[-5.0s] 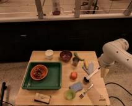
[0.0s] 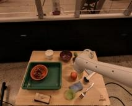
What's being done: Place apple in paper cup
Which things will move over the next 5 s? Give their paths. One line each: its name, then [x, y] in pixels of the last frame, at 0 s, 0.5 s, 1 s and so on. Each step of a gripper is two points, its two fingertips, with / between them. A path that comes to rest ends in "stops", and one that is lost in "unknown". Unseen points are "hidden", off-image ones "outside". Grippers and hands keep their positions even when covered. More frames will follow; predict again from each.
red apple: [74, 76] [74, 76] [74, 76] [74, 76] [74, 76] [74, 76] [73, 76] [74, 75] [75, 73] [76, 72] [77, 71]
robot's right gripper: [79, 79]/[71, 67] [79, 79]/[71, 67] [79, 79]/[71, 67] [79, 78]/[72, 67] [79, 78]/[72, 66] [79, 79]/[71, 68] [77, 80]/[70, 71] [74, 77]/[72, 74] [74, 75]/[74, 74] [76, 73]/[76, 73] [76, 70]/[75, 70]

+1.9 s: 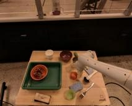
red apple: [74, 76] [74, 76] [73, 76] [74, 75] [75, 74] [76, 72] [77, 71] [76, 69] [73, 67] [71, 65] [69, 63]
robot's right gripper: [79, 78]/[72, 66] [79, 78]/[72, 67] [78, 80]/[70, 70] [75, 78]/[71, 74] [74, 75]/[73, 75] [76, 74]/[75, 73] [77, 71]/[77, 70] [72, 68]/[71, 68] [68, 66]/[68, 65] [66, 63]/[64, 62] [64, 62]/[63, 60]

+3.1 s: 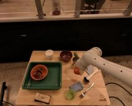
red apple: [77, 71] [75, 69] [73, 66] [71, 64] [68, 62] [66, 60] [64, 58] [61, 56] [59, 54] [57, 51] [55, 49]
robot's right gripper: [76, 70]/[75, 70] [71, 68]/[71, 67] [68, 65]/[68, 64] [66, 63]/[64, 61] [63, 61]/[62, 59] [61, 59]/[60, 58] [59, 57]/[58, 56] [57, 55]/[57, 54] [56, 52]/[55, 51] [55, 50]/[54, 50] [54, 49]/[54, 48]

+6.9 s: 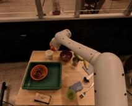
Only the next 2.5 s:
red apple: [53, 48] [52, 48] [51, 49] [49, 49] [48, 49] [49, 51]
robot's right gripper: [52, 47]/[52, 47] [51, 48]/[50, 47] [50, 48]/[49, 48] [49, 50]/[47, 48] [52, 52]/[44, 45] [53, 53]/[43, 44]

